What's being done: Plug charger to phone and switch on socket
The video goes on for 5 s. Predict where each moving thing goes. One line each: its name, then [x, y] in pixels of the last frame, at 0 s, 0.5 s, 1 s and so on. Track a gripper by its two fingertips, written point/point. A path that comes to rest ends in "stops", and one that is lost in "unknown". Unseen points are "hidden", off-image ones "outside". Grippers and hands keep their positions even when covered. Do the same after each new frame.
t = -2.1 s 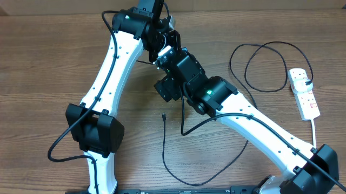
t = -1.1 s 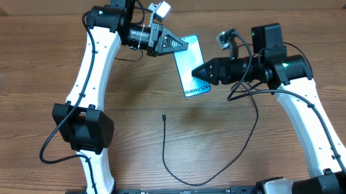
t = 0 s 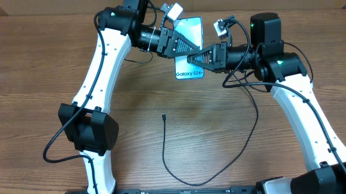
Galaxy smartphone: [189, 48] [188, 49] [185, 59] [182, 70] [189, 73] [198, 76] [205, 77] [205, 79] [206, 80] [207, 84] [208, 90]
robot's left gripper: [197, 51]/[198, 50] [198, 47]/[198, 46] [195, 50]/[195, 50] [189, 72]/[189, 72] [202, 84]/[202, 84] [213, 78]/[213, 78] [214, 76]/[214, 76] [212, 78]/[212, 78] [212, 79]/[212, 79] [216, 82]/[216, 82] [217, 90]/[218, 90]
robot's right gripper: [189, 60]/[189, 60] [190, 59]/[190, 59] [190, 55]/[197, 63] [213, 60]/[224, 75] [241, 67]/[260, 84] [245, 68]/[265, 84] stops

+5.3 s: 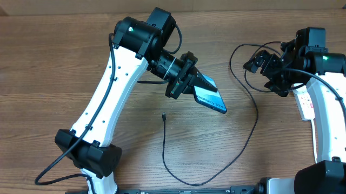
Galaxy smartphone: [209, 94] [187, 92] [165, 85] [167, 75] [157, 80] [146, 90] [147, 77] [152, 72] [150, 72] stops
robot's left gripper: [213, 92]/[213, 92] [183, 87]/[183, 87] [160, 71]/[160, 71] [168, 68]/[169, 67] [163, 81]/[163, 81] [155, 89]/[155, 89] [153, 71]/[153, 71] [157, 69]/[157, 69] stops
robot's right gripper: [245, 68]/[265, 84] [245, 68]/[265, 84] [245, 68]/[265, 84] [245, 68]/[265, 84] [245, 68]/[265, 84] [245, 68]/[265, 84] [245, 68]/[265, 84] [245, 67]/[265, 84] [248, 68]/[249, 69] [200, 101]/[200, 101] [172, 116]/[181, 115]

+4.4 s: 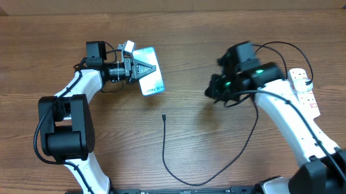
robot's right gripper: [205, 96]/[205, 96] [175, 115]/[184, 115] [165, 117]/[174, 116] [164, 120]/[173, 119] [161, 122]/[167, 122] [161, 121]/[166, 120] [161, 118]/[168, 118] [164, 118]/[165, 118] [164, 118]/[164, 118] [167, 115]/[167, 115] [157, 110]/[157, 110]

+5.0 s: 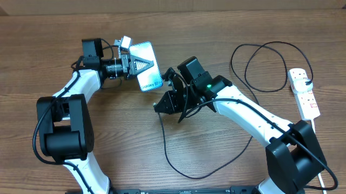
Galaxy smartphone: [146, 66] [146, 65] [152, 66] [154, 65] stops
robot's left gripper: [153, 64]/[153, 63] [153, 62]/[153, 62] [155, 62]/[155, 62] [162, 63]/[162, 63] stops
robot's right gripper: [157, 110]/[157, 110] [153, 97]/[153, 97] [154, 102]/[154, 102] [156, 102]/[156, 102] [161, 90]/[161, 90] [160, 93]/[160, 93] [160, 94]/[160, 94] [162, 94]/[162, 94] [160, 93]/[160, 93] stops

